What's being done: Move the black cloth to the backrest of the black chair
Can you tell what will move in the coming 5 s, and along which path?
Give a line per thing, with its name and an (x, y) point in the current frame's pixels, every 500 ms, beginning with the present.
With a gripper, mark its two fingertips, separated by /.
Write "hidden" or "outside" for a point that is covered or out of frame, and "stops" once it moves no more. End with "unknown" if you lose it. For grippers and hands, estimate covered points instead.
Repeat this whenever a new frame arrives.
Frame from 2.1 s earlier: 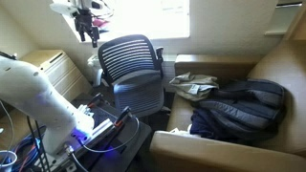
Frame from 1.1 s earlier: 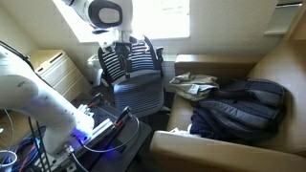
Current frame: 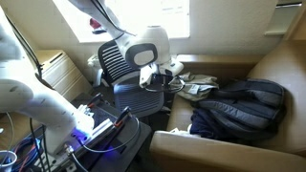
gripper: (170, 103)/(168, 92) (182, 99)/(183, 86) (203, 109)/(206, 96) (205, 123)/(204, 111) (216, 135)/(213, 122) (204, 133)/(198, 121) (195, 133)/(189, 121) (189, 127)/(182, 116) (193, 125)/(186, 115) (198, 125)/(193, 115) (198, 124)/(196, 121)

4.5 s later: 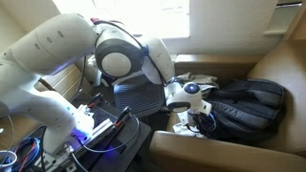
black cloth: (209, 127) (207, 126) (206, 125) (201, 118) (179, 97) (165, 83) (154, 71) (149, 52) (138, 31) (129, 26) (128, 32)
black and grey backpack: (242, 109) (242, 109) (242, 109) (239, 111) (224, 115) (220, 116) stops
gripper: (198, 125)/(193, 115) (198, 124)/(196, 120) (196, 121)/(195, 120) (185, 103)/(185, 102) (170, 75)/(169, 74) (152, 34)/(152, 32) (136, 29)/(135, 28) (135, 20)/(135, 19) outside outside outside

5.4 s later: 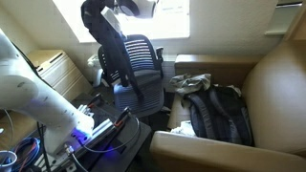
black cloth: (110, 41) (107, 40) (103, 48) (96, 47) (102, 53) (107, 56) (109, 55) (114, 52) (117, 49) (119, 46) (121, 44)
gripper: (90, 2)/(89, 1) (89, 5)/(89, 4) (73, 7)/(72, 6) (70, 11)/(69, 10) (81, 21)/(80, 21) (86, 24)/(86, 24) (94, 23)/(94, 23) (103, 20)/(102, 20) (99, 12)/(99, 12) (106, 9)/(105, 9) (110, 5)/(110, 5)

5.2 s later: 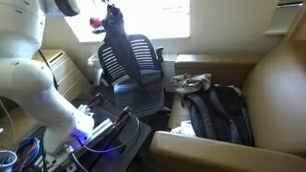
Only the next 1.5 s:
gripper: (111, 6)/(111, 7) (114, 6)/(114, 6) (115, 12)/(115, 12) (114, 8)/(114, 9)

